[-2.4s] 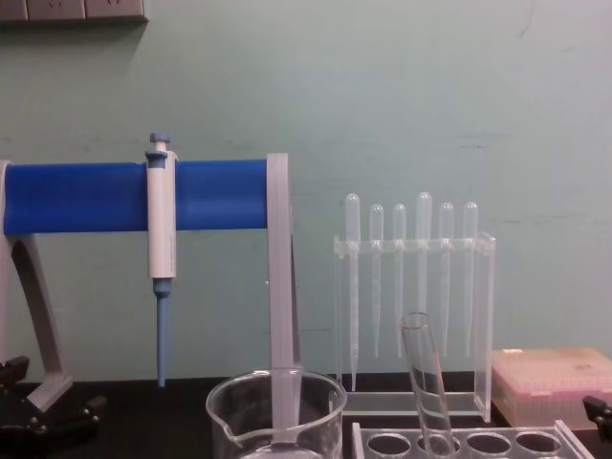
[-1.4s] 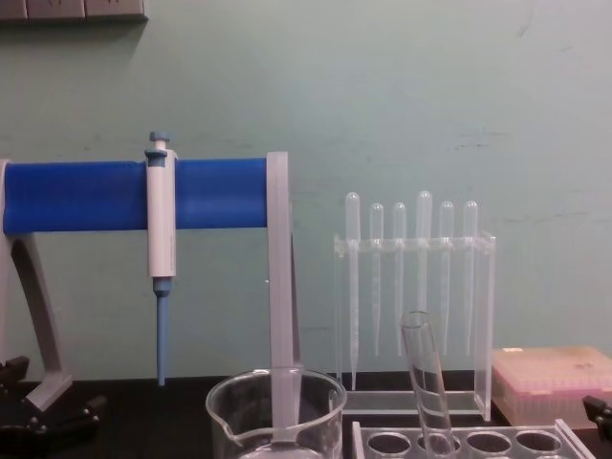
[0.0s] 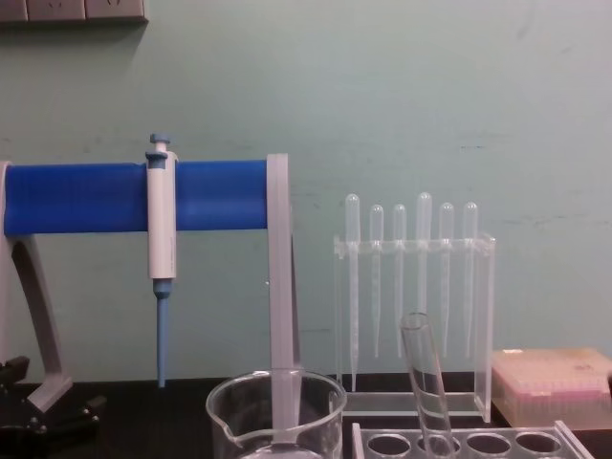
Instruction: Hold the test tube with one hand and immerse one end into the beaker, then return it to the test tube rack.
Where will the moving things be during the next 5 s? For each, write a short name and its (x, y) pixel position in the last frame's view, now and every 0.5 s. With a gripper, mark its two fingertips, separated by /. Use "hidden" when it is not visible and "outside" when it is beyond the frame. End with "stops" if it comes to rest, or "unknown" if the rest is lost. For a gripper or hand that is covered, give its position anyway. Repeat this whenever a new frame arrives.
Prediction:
glass test tube: (435, 428) (435, 428) (435, 428) (435, 428) (435, 428) (435, 428) (436, 428) (438, 426) (442, 403) (444, 339) (439, 278)
robot's right gripper: outside outside/(603, 384) outside/(505, 387) (439, 445)/(447, 361) (403, 432)/(418, 354) (406, 426)/(418, 357) (410, 405)/(416, 373) (415, 397)/(418, 378) (421, 367)/(425, 352) (431, 277)/(437, 270) (423, 210)/(429, 204)

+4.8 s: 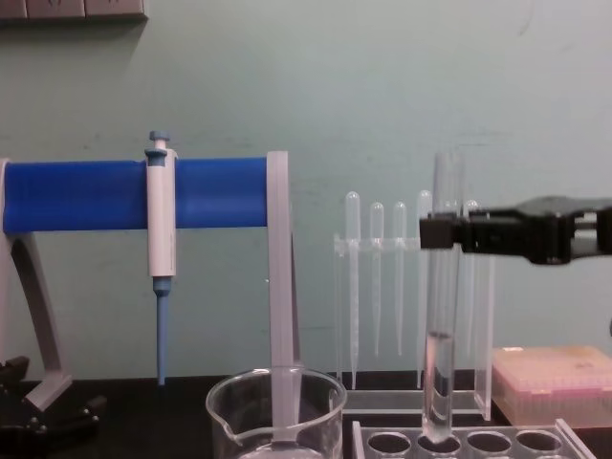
glass test tube: (443, 296) (434, 251) (435, 247) (434, 248) (434, 248) (434, 248) (434, 248) (434, 248) (434, 248) (425, 244) (381, 228)
robot's right gripper: (430, 237)/(435, 232) (420, 191)/(426, 185) (421, 188)/(427, 183) (420, 189)/(426, 183) (420, 189)/(426, 183) (420, 189)/(426, 183) (420, 189)/(426, 183) (420, 189)/(426, 183) (420, 189)/(426, 183) (420, 189)/(426, 183) (410, 179)/(416, 174)

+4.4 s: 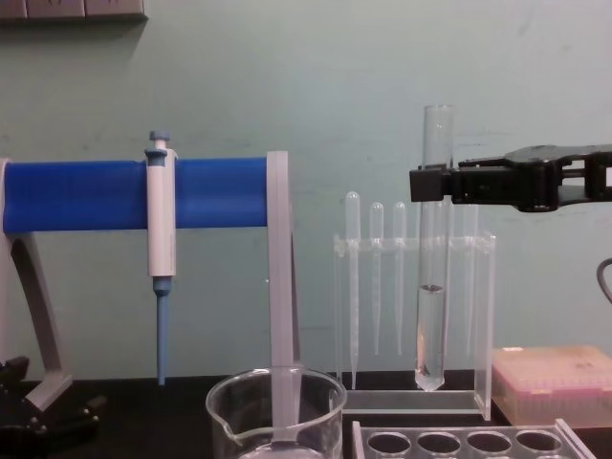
glass test tube: (434, 248) (390, 231) (346, 215) (305, 209) (281, 244) (280, 273) (288, 310) (290, 342) (292, 375) (294, 397) (294, 399)
robot's right gripper: (420, 189)/(426, 184) (418, 187)/(424, 181) (356, 140)/(364, 137) (286, 145)/(295, 143) (265, 180)/(275, 176) (263, 210)/(273, 205) (271, 252)/(281, 244) (274, 298)/(285, 289) (272, 333)/(283, 323) (275, 352)/(286, 341) (275, 353)/(286, 342)

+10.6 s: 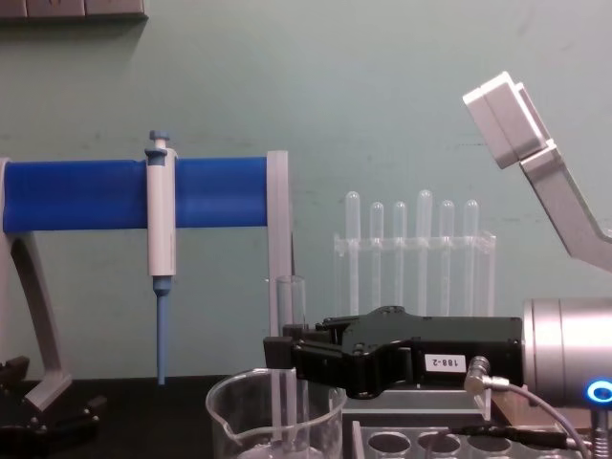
glass test tube: (294, 399) (294, 399) (294, 399) (294, 399) (294, 399) (294, 399) (294, 399) (294, 399) (292, 393) (288, 347) (291, 225)
robot's right gripper: (274, 353)/(286, 342) (274, 353)/(286, 342) (274, 353)/(286, 342) (274, 353)/(286, 342) (274, 353)/(286, 342) (274, 353)/(286, 342) (274, 353)/(286, 342) (274, 353)/(286, 342) (274, 353)/(286, 342) (268, 297)/(279, 288) (279, 163)/(290, 159)

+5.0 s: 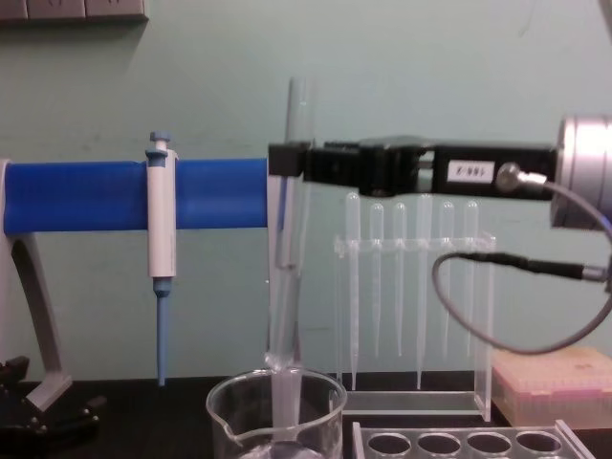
glass test tube: (291, 225) (383, 201) (419, 252) (454, 303) (462, 343) (454, 374) (452, 390) (452, 400) (448, 409) (442, 417) (435, 425)
robot's right gripper: (279, 163)/(290, 159) (378, 138)/(387, 135) (449, 215)/(456, 210) (457, 251)/(463, 244) (451, 281)/(457, 274) (439, 321)/(446, 311) (437, 345)/(445, 335) (435, 359)/(443, 349) (430, 363)/(443, 345) (434, 277)/(466, 257) (491, 236)/(551, 237)

